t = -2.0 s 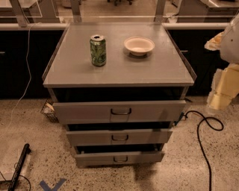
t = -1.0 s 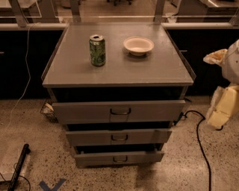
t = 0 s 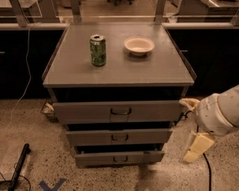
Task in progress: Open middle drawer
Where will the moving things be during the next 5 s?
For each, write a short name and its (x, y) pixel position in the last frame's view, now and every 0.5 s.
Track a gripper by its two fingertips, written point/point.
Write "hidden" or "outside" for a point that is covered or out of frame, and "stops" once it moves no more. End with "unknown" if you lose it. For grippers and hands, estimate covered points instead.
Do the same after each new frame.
robot gripper: (180, 101)/(182, 163) (172, 105)/(176, 161) (168, 113)/(171, 167) (165, 123)/(166, 173) (164, 130)/(163, 176) (162, 134)/(159, 177) (157, 131)/(150, 172) (155, 128)/(148, 165) (155, 126)/(147, 163) (154, 126)/(146, 161) (151, 125)/(143, 159)

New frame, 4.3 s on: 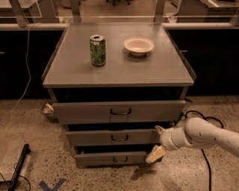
robot gripper: (155, 126)/(147, 162) (152, 125)/(144, 160) (149, 124)/(141, 157) (147, 123)/(139, 156) (147, 122)/(138, 154) (147, 123)/(137, 154) (146, 124)/(137, 150) (144, 126)/(136, 144) (140, 130)/(138, 138) (140, 133)/(137, 140) (139, 134)/(137, 141)

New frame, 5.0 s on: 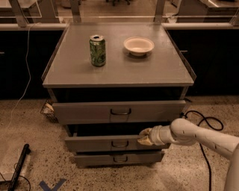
grey drawer with black handle: (118, 139) (118, 141) (118, 143) stops
robot gripper: (139, 134)/(137, 141) (140, 136)/(138, 143) (140, 139)/(139, 145) (141, 140)/(139, 147) (141, 140)/(140, 146) (142, 139)/(140, 146) (142, 140)/(140, 147) (142, 140)/(140, 147) (143, 142)/(142, 149) (143, 145)/(142, 149) (143, 148)/(143, 150)

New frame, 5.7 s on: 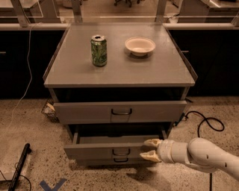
grey drawer with black handle: (119, 145) (119, 145) (119, 145) (119, 145) (119, 145) (119, 146) (119, 147) (119, 147) (119, 149) (119, 150) (119, 152)
robot gripper: (144, 143)/(140, 154) (151, 130)/(142, 160) (155, 125)/(143, 160) (153, 126)/(142, 161) (150, 129)/(140, 164) (146, 135)/(140, 159) (142, 141)/(139, 153) (142, 144)/(139, 154) (143, 147)/(141, 157) (145, 150)/(142, 159) (146, 153)/(144, 162)

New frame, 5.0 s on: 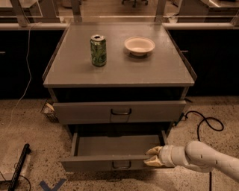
grey drawer with black handle: (119, 152) (119, 151) (119, 151) (119, 150) (119, 151) (119, 152) (119, 154) stops
robot gripper: (146, 153)/(144, 162) (146, 152)/(143, 160) (147, 149)/(144, 162) (149, 145)/(144, 164) (148, 149)/(145, 160) (147, 153)/(145, 163) (148, 159)/(146, 168) (148, 163)/(146, 172) (149, 164)/(147, 173) (149, 162)/(147, 173) (151, 158)/(147, 173)

